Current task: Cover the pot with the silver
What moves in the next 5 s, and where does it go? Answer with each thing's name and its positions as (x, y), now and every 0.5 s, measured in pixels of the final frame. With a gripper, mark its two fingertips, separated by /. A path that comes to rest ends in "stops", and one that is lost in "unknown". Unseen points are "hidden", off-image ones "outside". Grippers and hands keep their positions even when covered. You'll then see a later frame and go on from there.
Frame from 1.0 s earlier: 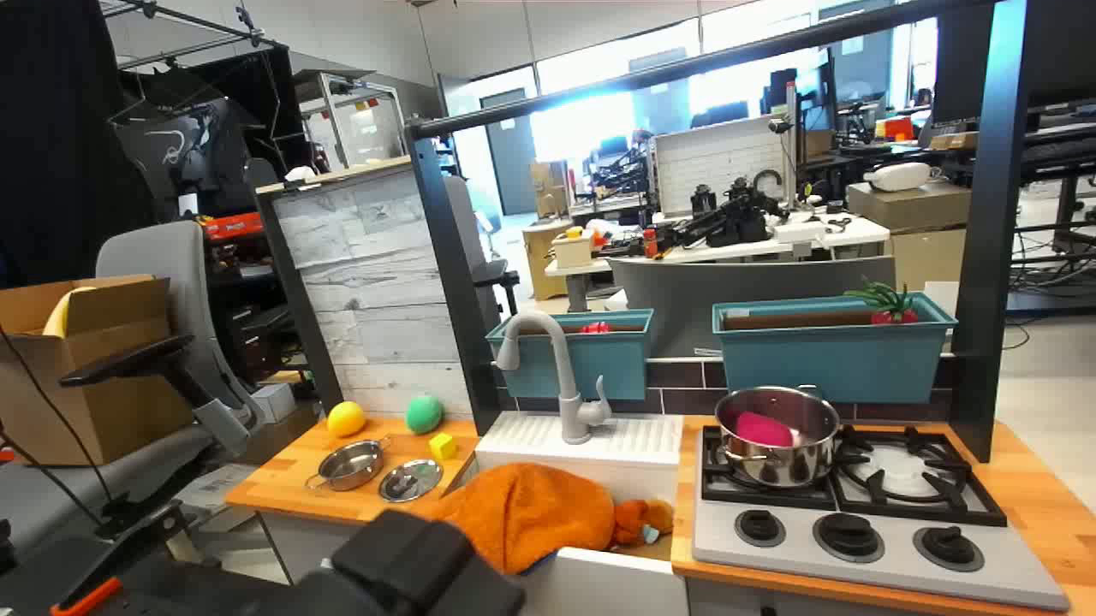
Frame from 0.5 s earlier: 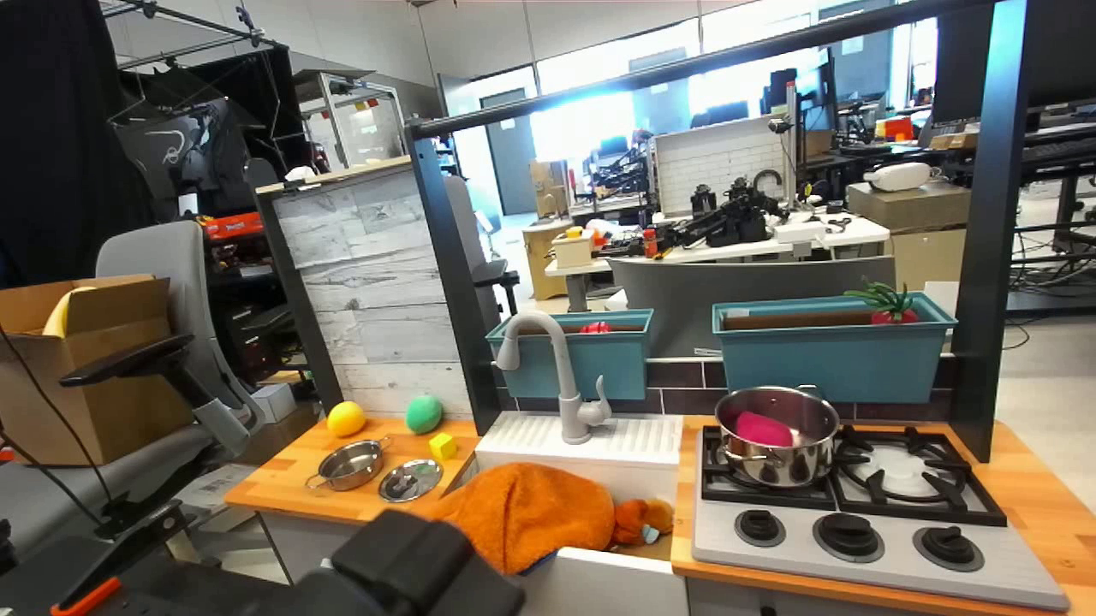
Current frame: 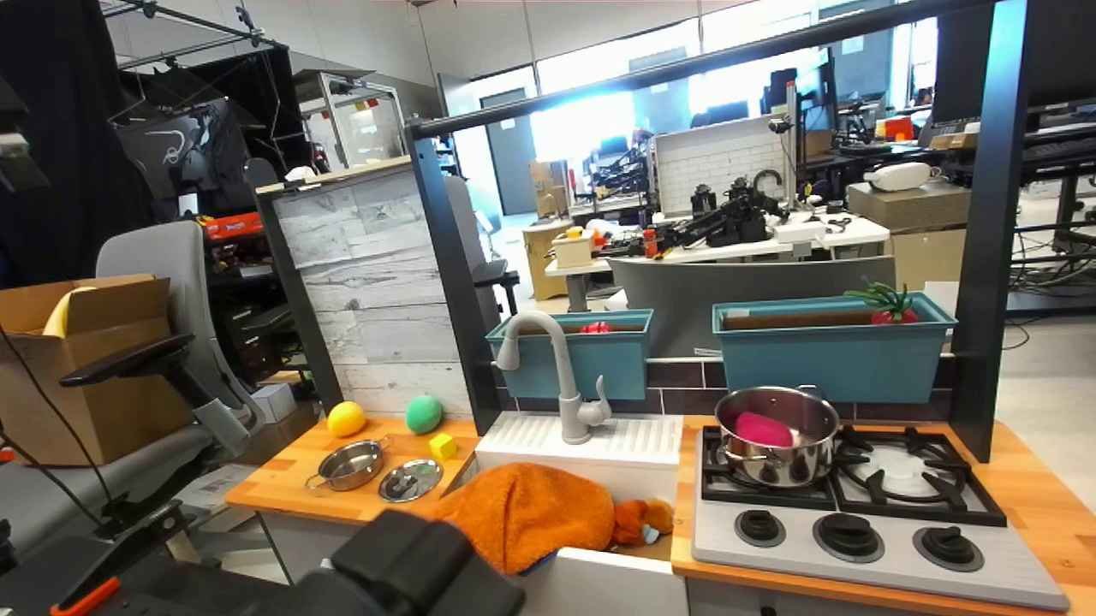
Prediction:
gripper: (32, 186)/outside (239, 253)/(178, 267) (346, 276)/(288, 289) (369, 316)/(315, 327) (372, 333)/(323, 343) (389, 345)/(341, 355) (438, 387)/(387, 399) (430, 448)/(374, 462) (426, 474)/(368, 489) (441, 454)/(387, 470) (445, 458)/(393, 473)

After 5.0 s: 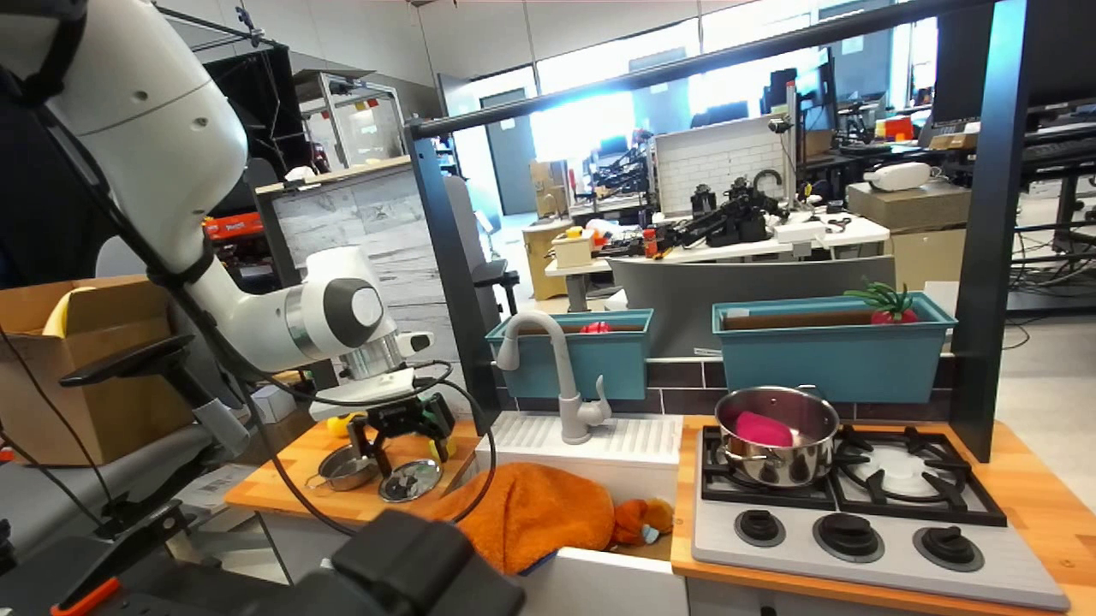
silver pot lid: (411, 481) (411, 481) (409, 479) (411, 478) (397, 479) (373, 465) (348, 449) (329, 439) (339, 455) stops
gripper: (445, 458)/(393, 473) (431, 470)/(388, 482) (424, 471)/(407, 475) (423, 470)/(410, 474) (410, 470)/(395, 474) (408, 461)/(394, 465) (389, 420)/(374, 424) (341, 432)/(326, 437) (349, 447)/(334, 452) (358, 452)/(345, 456) (360, 449)/(347, 453)

